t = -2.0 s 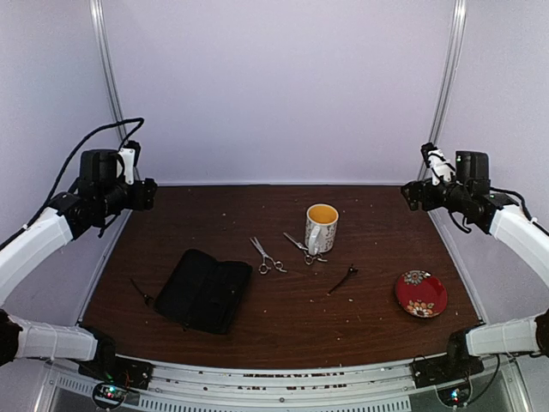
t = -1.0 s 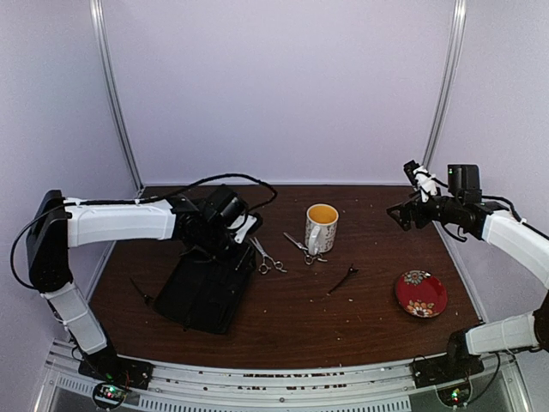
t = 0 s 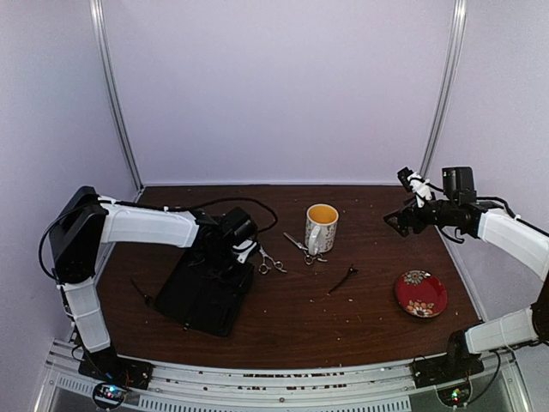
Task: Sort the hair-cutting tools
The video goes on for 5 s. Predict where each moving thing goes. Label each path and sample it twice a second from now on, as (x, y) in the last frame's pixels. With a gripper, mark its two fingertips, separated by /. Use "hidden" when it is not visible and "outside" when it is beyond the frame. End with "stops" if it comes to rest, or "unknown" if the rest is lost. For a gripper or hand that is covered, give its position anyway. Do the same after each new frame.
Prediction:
black zippered tool case: (205, 294) (222, 303) (239, 310) (245, 311) stops
robot's left gripper: (240, 287)/(248, 290) (259, 300)/(259, 300) (263, 342)/(263, 343) (255, 323)/(258, 338) (209, 200)/(238, 220) (182, 174)/(216, 191) (179, 168)/(211, 182) (183, 171)/(215, 185) (182, 176)/(214, 188) (185, 264)/(211, 270) (194, 284)/(209, 285)
robot's right gripper: (385, 218)/(405, 203) (384, 220)/(404, 205) (383, 221)/(402, 205) (382, 228)/(396, 211) (356, 263)/(359, 238) (348, 269)/(345, 256) (354, 273)/(348, 262) (352, 277)/(347, 270) (350, 275)/(350, 274) (357, 272)/(357, 271) (354, 282)/(354, 280)

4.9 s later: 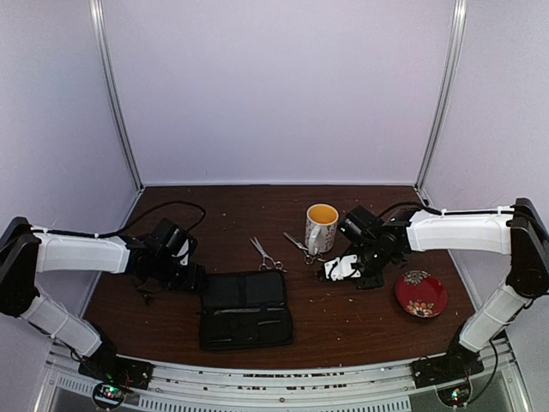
black zippered tool case: (245, 310) (251, 312) (269, 320) stops
robot's left gripper: (189, 284)/(208, 285) (208, 288)/(210, 288) (222, 291)/(223, 291) stops
robot's right gripper: (354, 280)/(354, 279) (349, 284)/(349, 282) (321, 287)/(320, 285) (315, 294)/(314, 292) (308, 295)/(307, 294) (304, 296)/(304, 295) (297, 301)/(296, 300) (298, 300)/(298, 299) (308, 289)/(308, 288) (302, 283)/(302, 282) (307, 285)/(306, 284)

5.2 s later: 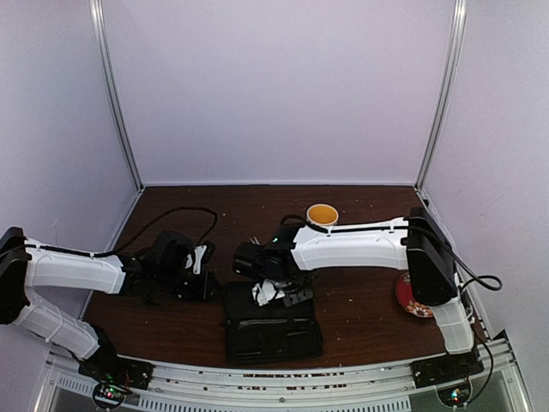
black hair clip: hidden hidden hidden (276, 292) (277, 292) (270, 292) (264, 293) stops
robot's left gripper: (225, 292)/(226, 292) (225, 292)/(226, 292) (226, 294)/(226, 294) (229, 293)/(229, 293) (230, 293)/(230, 293) (230, 293)/(230, 293) (231, 295)/(231, 295) (232, 294)/(233, 294) (194, 275)/(210, 273) (137, 287)/(151, 281) (127, 292)/(141, 284)
robot's right gripper: (300, 286)/(300, 285) (286, 295)/(285, 293) (280, 296)/(279, 291) (304, 289)/(303, 273) (312, 292)/(312, 292) (298, 292)/(298, 291) (287, 293)/(287, 293) (285, 295)/(286, 293) (303, 272)/(304, 260) (306, 277)/(307, 264) (306, 279)/(307, 266)

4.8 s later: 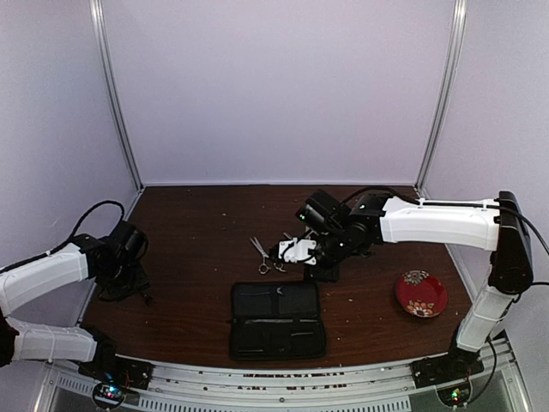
black zippered tool case: (277, 320) (277, 320) (277, 320) (277, 320) (277, 320) (278, 321) (286, 324) (292, 327) stops
black hair clip: (262, 293) (262, 293) (262, 293) (262, 293) (262, 293) (259, 295) (263, 300) (267, 305) (267, 305) hidden hidden
black hair clip: (142, 293) (142, 293) (143, 292) (169, 281) (194, 278) stops
robot's left gripper: (127, 292)/(143, 284) (130, 296)/(142, 289) (141, 296)/(145, 294) (164, 286)/(165, 286) (194, 281)/(194, 281) (189, 283)/(198, 286) (192, 270)/(201, 272) (186, 267)/(197, 271) (181, 266)/(193, 270) stops
robot's right gripper: (306, 278)/(307, 265) (306, 281)/(307, 268) (306, 282)/(306, 269) (306, 293)/(306, 280) (318, 352)/(310, 336) (320, 354)/(318, 350) (346, 349)/(343, 345) (309, 310)/(308, 297) (288, 314)/(289, 304) (284, 322)/(285, 310) (285, 319)/(287, 309)

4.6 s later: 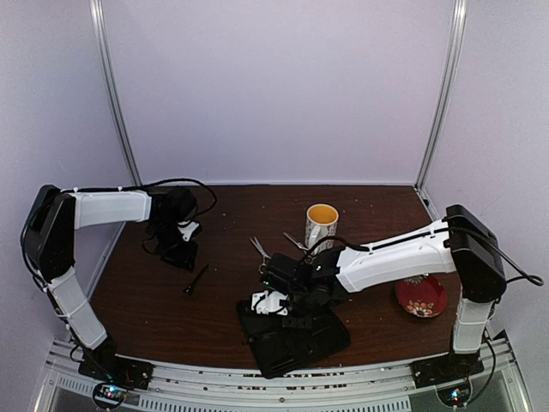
robot's left gripper: (181, 266)/(192, 270) (182, 266)/(193, 270) (182, 266)/(193, 270) (181, 266)/(192, 270) (181, 266)/(192, 270) (181, 266)/(192, 270) (181, 267)/(192, 270) (181, 270)/(192, 273) (184, 274)/(195, 277) (188, 277)/(198, 280) (194, 282)/(200, 284)
robot's right gripper: (284, 322)/(285, 310) (285, 318)/(287, 308) (284, 314)/(288, 303) (280, 314)/(283, 305) (288, 313)/(292, 303) (287, 314)/(292, 305) (285, 314)/(286, 312) (291, 309)/(291, 309) (290, 308)/(290, 308) (287, 308)/(287, 308) (292, 301)/(292, 300)

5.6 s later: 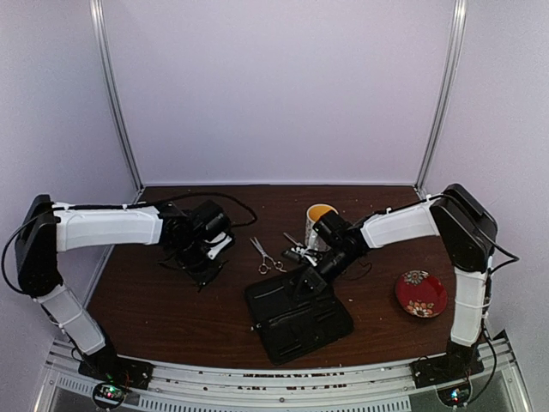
black hair clip: (211, 276) hidden hidden hidden hidden hidden hidden hidden (285, 304) stops
robot's left gripper: (208, 277)/(208, 277) (243, 284)/(243, 285) (256, 299)/(257, 300) (256, 306)/(257, 306) (260, 302)/(260, 303) (264, 301)/(264, 302) (270, 304)/(271, 307) (267, 287)/(271, 298) (242, 308)/(242, 309) (245, 308)/(245, 309) (256, 308)/(257, 308)
robot's right gripper: (295, 298)/(295, 298) (294, 299)/(294, 299) (294, 299)/(294, 299) (294, 300)/(294, 300) (294, 300)/(294, 300) (294, 301)/(294, 301) (298, 298)/(301, 298) (303, 281)/(307, 279) (329, 261)/(333, 255) (345, 293)/(348, 285) (342, 300)/(346, 293)

